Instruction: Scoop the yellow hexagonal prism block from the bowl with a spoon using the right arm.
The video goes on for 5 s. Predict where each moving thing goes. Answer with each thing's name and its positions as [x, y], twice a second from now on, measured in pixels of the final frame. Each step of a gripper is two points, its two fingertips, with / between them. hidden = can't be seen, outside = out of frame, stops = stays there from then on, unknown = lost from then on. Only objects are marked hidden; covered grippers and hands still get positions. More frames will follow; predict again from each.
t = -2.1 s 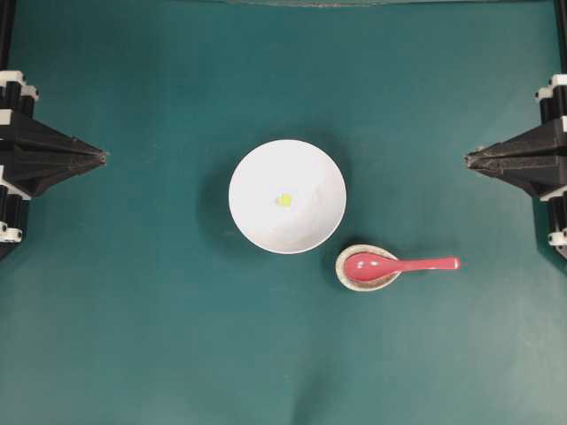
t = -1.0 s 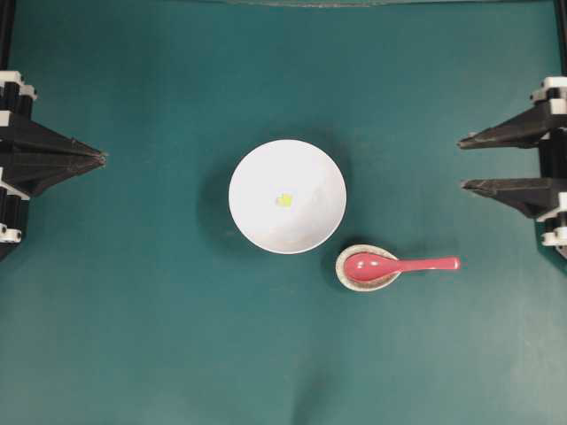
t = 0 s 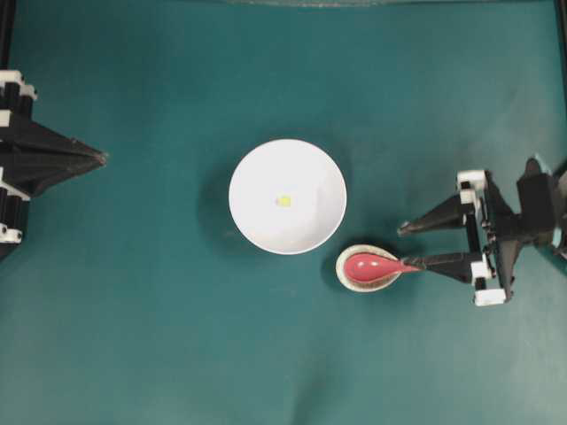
red spoon: [399, 266] [399, 266] [398, 266] [397, 266] [397, 266] [396, 266] [396, 266] [396, 267] [396, 266] [396, 267] [382, 247]
robot's right gripper: [411, 273]/[405, 220] [413, 286]/[410, 236] [415, 290]/[412, 242] [415, 287]/[413, 247] [415, 283]/[413, 252] [413, 281]/[412, 250] [413, 283]/[412, 240] [414, 285]/[412, 241] [412, 285]/[410, 243] [411, 280]/[410, 250] [409, 276]/[408, 245]

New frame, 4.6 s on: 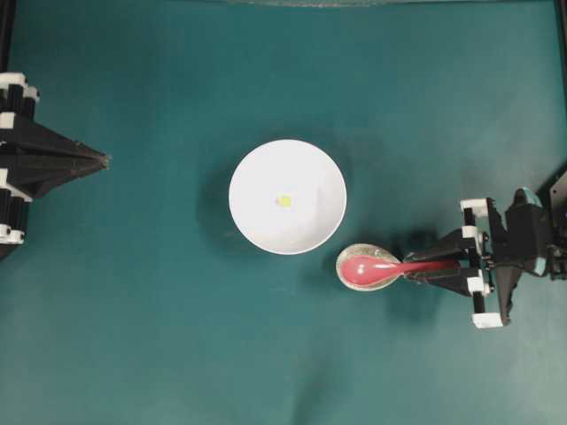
red spoon: [397, 269] [376, 239] [355, 210] [340, 193] [333, 191] [330, 199] [314, 201] [288, 193] [302, 186] [323, 186] [326, 191]
robot's right gripper: [414, 283]/[411, 252] [404, 270]/[402, 240] [373, 216]/[376, 187] [348, 199]/[355, 170] [343, 202]/[351, 174] [338, 209]/[346, 182] [316, 212]/[324, 185] [294, 201]/[302, 174] [307, 186]/[316, 157] [338, 196]/[347, 169] [330, 199]/[339, 172]

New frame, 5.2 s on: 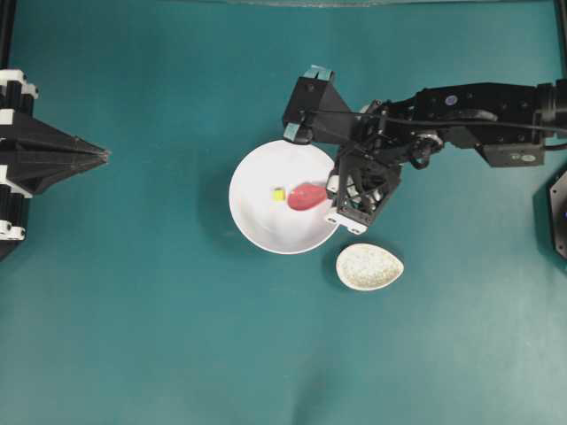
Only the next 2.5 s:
red spoon: [322, 193] [300, 189] [282, 182] [276, 178] [282, 175] [303, 164]
yellow hexagonal block: [279, 195] [263, 193] [245, 185] [242, 181] [245, 176] [272, 165]
robot's right gripper: [326, 200]/[335, 174] [303, 197]/[312, 170] [287, 189]/[296, 162] [281, 185]/[290, 157] [285, 188]/[293, 159] [316, 181]/[321, 147]

